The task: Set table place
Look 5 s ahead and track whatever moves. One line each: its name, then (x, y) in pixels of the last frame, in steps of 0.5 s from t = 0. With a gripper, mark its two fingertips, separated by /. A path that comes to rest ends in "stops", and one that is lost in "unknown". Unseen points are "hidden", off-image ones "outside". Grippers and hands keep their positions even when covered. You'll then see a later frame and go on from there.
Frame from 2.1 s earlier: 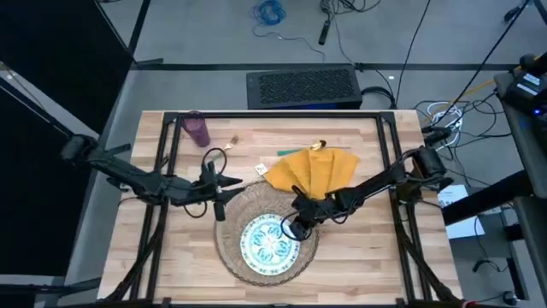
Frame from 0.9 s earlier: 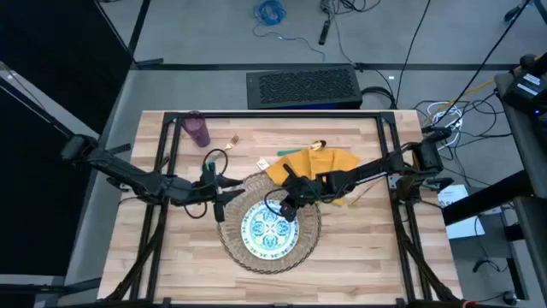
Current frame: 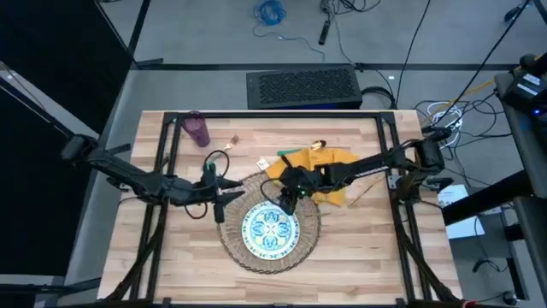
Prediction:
yellow cloth napkin: (315, 173) (315, 173) (315, 173) (315, 173) (315, 173) (315, 173) (315, 173) (315, 173) (313, 173) (312, 173) (303, 172)
left gripper: (243, 183)/(245, 192) (244, 173)/(246, 180) (251, 159)/(254, 165) (258, 151)/(260, 157) (261, 151)/(262, 157) (261, 151)/(262, 157) (261, 152)/(262, 159) (262, 152)/(262, 159) (262, 153)/(262, 160) (262, 153)/(262, 160) (263, 157)/(263, 164)
right gripper: (277, 199)/(285, 208) (302, 175)/(309, 181) (316, 169)/(322, 175) (327, 161)/(333, 169) (336, 156)/(341, 165) (340, 157)/(344, 166) (344, 158)/(347, 166) (345, 160)/(347, 163) (340, 159)/(341, 161) (334, 157)/(336, 160) (311, 145)/(312, 147)

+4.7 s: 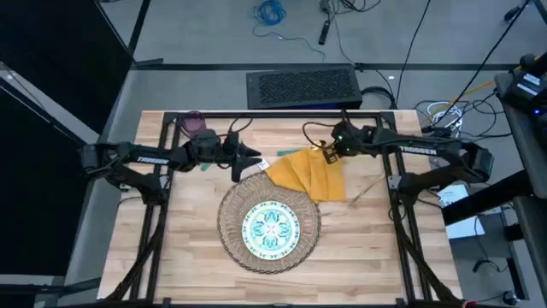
yellow cloth napkin: (309, 173) (299, 172) (293, 174) (292, 173) (290, 169) (287, 163) (285, 157) stops
right gripper: (324, 150)/(326, 152) (303, 141)/(303, 144) (294, 149)/(295, 151) (282, 148)/(283, 150) (277, 142)/(278, 144) (278, 133)/(279, 134) (279, 123)/(280, 125) stops

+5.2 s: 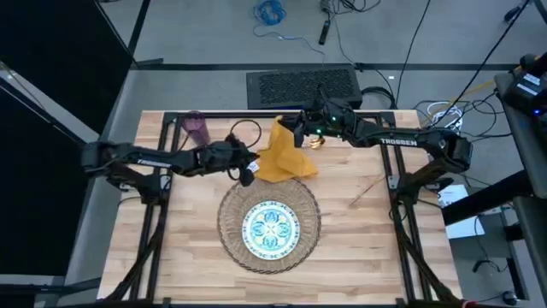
yellow cloth napkin: (284, 156) (269, 148) (254, 133) (247, 126) (246, 125) (254, 118) (252, 125) (252, 135) (253, 140) (257, 139) (260, 141)
left gripper: (259, 156)/(260, 157) (243, 135)/(244, 137) (232, 118)/(233, 120) (230, 105)/(231, 107) (233, 95)/(234, 97) (234, 92)/(235, 94) (239, 107)/(240, 108) (244, 125)/(245, 126) (250, 134)/(251, 136) (257, 137)/(258, 139) (260, 141)/(261, 143)
right gripper: (278, 121)/(279, 122) (275, 108)/(276, 110) (264, 95)/(265, 97) (257, 86)/(258, 88) (253, 80)/(254, 82) (253, 74)/(254, 76) (251, 87)/(251, 89) (250, 99)/(251, 101) (255, 101)/(256, 102) (259, 101)/(260, 102) (257, 106)/(258, 108)

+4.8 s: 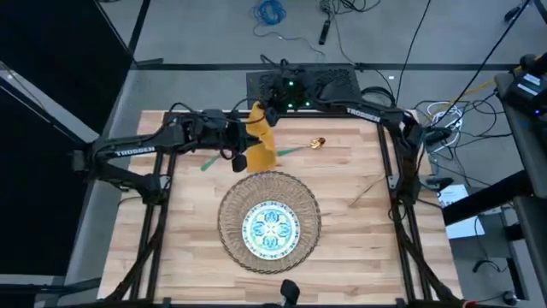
yellow cloth napkin: (260, 140) (259, 142) (259, 143) (259, 143) (260, 144) (258, 146) (255, 148) (252, 150) (250, 157) (250, 168) (251, 167)
left gripper: (262, 140)/(262, 142) (257, 143)/(258, 144) (254, 144)/(255, 146) (255, 143)/(256, 145) (255, 142)/(256, 144) (252, 149)/(253, 151) (247, 158)/(248, 160) (243, 168)/(244, 169) (240, 180)/(240, 184) (236, 182)/(237, 193) (234, 178)/(235, 189)
right gripper: (257, 105)/(258, 107) (256, 108)/(257, 110) (255, 111)/(256, 112) (258, 112)/(259, 113) (260, 113)/(261, 114) (255, 125)/(256, 127) (247, 140)/(249, 142) (240, 155)/(242, 157) (236, 170)/(238, 173) (237, 168)/(242, 176) (261, 140)/(258, 152)

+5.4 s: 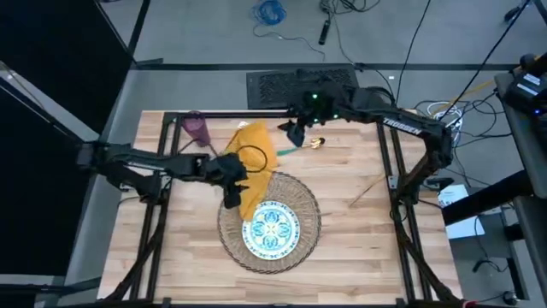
left gripper: (249, 177)/(250, 187) (252, 171)/(251, 180) (254, 168)/(252, 177) (253, 169)/(251, 179) (253, 171)/(250, 181) (252, 171)/(249, 182) (251, 172)/(249, 182) (251, 175)/(248, 183) (250, 179)/(248, 185) (249, 183)/(248, 186) (236, 194)/(235, 196)
right gripper: (285, 115)/(277, 127) (290, 113)/(283, 125) (293, 111)/(287, 123) stops

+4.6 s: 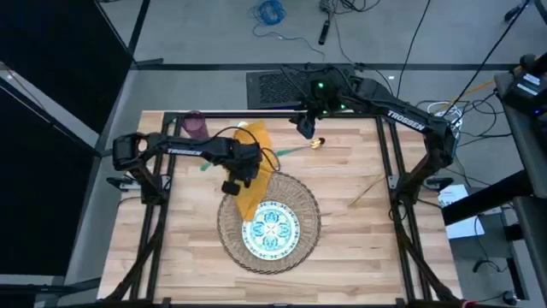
yellow cloth napkin: (250, 168) (246, 173) (242, 178) (230, 194) (220, 211) (219, 212) (219, 213) (219, 213) (219, 213) (215, 218) (212, 222)
left gripper: (249, 184)/(248, 187) (232, 196)/(231, 199) (216, 209)/(215, 211) (206, 231)/(204, 234) (197, 240)/(196, 243) (206, 226)/(202, 233) (213, 214)/(207, 224) (210, 217)/(206, 224) (208, 220)/(205, 223) (193, 233)/(191, 236) (179, 246)/(176, 249)
right gripper: (294, 109)/(289, 121) (296, 110)/(291, 121) (298, 110)/(293, 121) (299, 112)/(294, 124) (298, 111)/(293, 123) (298, 113)/(292, 125) (297, 115)/(291, 127) (297, 120)/(291, 131) (297, 124)/(291, 135) stops

